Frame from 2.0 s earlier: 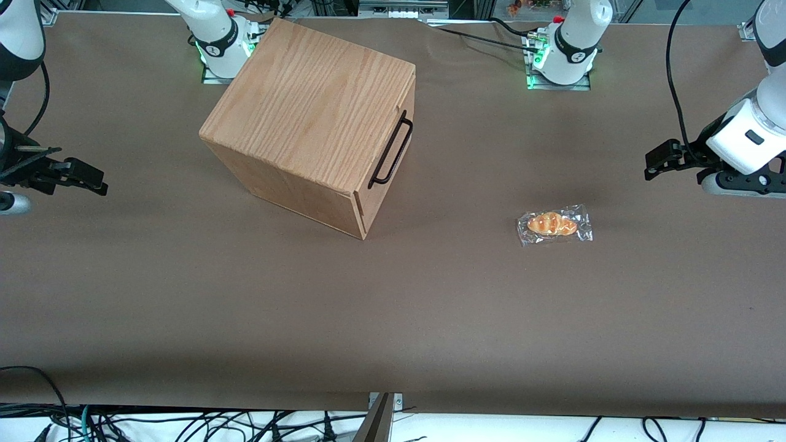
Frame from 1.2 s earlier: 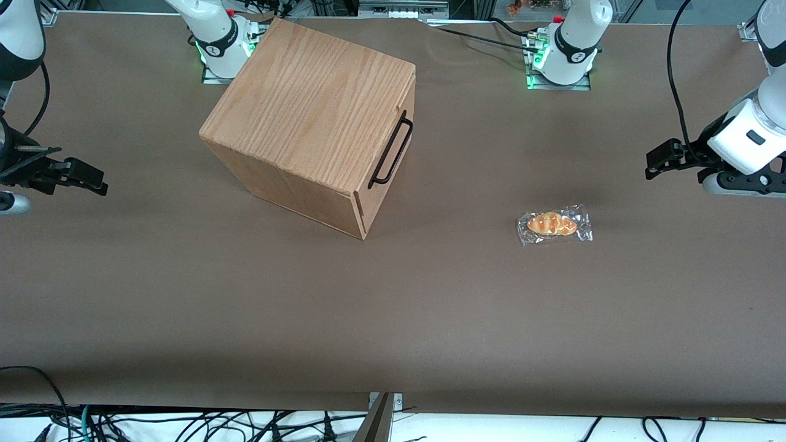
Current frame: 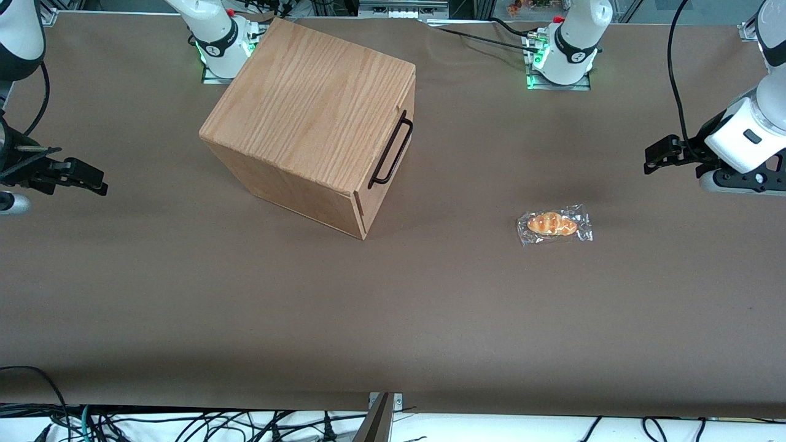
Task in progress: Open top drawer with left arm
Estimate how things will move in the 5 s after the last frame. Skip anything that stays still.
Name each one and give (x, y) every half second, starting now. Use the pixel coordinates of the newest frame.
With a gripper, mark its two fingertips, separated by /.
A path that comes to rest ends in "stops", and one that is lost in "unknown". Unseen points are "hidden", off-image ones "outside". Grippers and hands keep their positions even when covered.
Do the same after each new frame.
wooden top drawer with black handle: (336, 131) (336, 131) (336, 131) (336, 131) (336, 131) (336, 131) (336, 131) (348, 135) (364, 141) (381, 146) (389, 149)
gripper: (647, 169)/(696, 172) (647, 168)/(696, 171) (588, 153)/(633, 163) (496, 155)/(535, 170) (415, 157)/(452, 170) (391, 156)/(425, 170) (390, 154)/(424, 168) (393, 155)/(427, 168) (405, 161)/(439, 174) (438, 172)/(472, 187) (450, 177)/(484, 193)

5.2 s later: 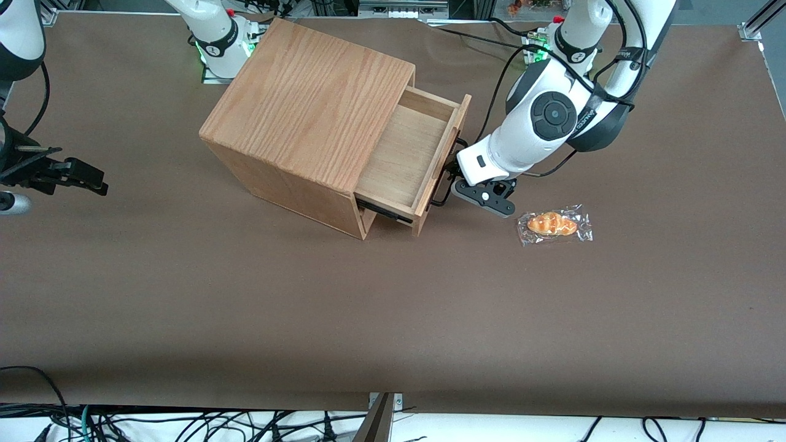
wooden top drawer with black handle: (392, 150) (392, 150) (392, 150) (401, 153) (411, 157) (421, 161) (425, 162) stops
gripper: (450, 177)/(484, 193) (450, 177)/(484, 193) (451, 178)/(485, 193) (479, 190)/(513, 207) (479, 189)/(513, 205) (481, 188)/(515, 205) (484, 189)/(518, 205) (488, 190)/(522, 206) (493, 177)/(526, 194) (567, 168)/(608, 183) (644, 174)/(695, 181)

